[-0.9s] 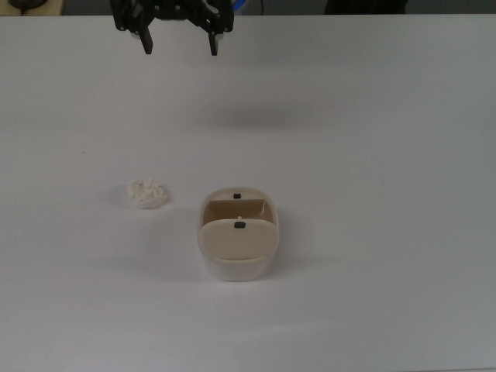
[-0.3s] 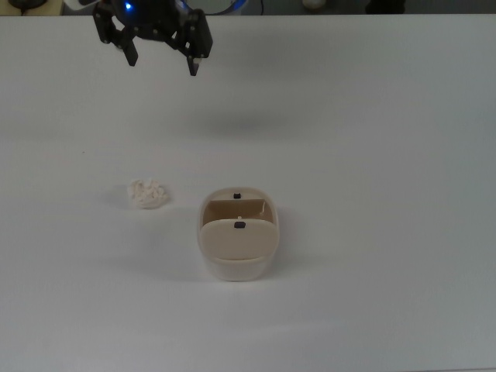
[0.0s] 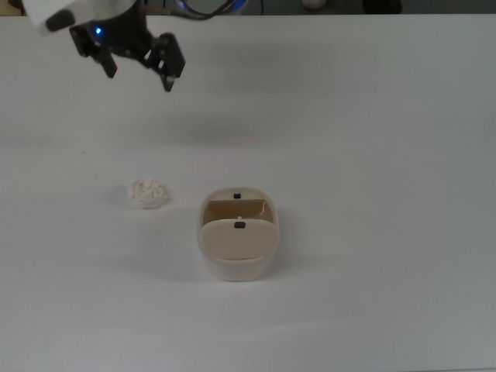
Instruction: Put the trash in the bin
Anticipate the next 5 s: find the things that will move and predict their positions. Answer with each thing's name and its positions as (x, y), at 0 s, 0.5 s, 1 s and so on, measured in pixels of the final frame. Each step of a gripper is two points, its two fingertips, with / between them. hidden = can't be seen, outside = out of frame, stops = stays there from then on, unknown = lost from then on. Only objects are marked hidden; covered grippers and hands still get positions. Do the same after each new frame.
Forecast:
crumpled white paper ball: (147, 194) (147, 194) (147, 194) (147, 194) (146, 194) (130, 149) (188, 157) (225, 192) hidden hidden hidden
gripper: (115, 75)/(167, 88) (110, 136)/(154, 155) (119, 172)/(158, 192) (127, 184)/(165, 203) (136, 194)/(160, 206) (119, 155)/(142, 162) (178, 158)/(201, 160) (216, 211)/(240, 211) (211, 208)/(265, 208) (198, 174)/(253, 178) (170, 95)/(228, 99)

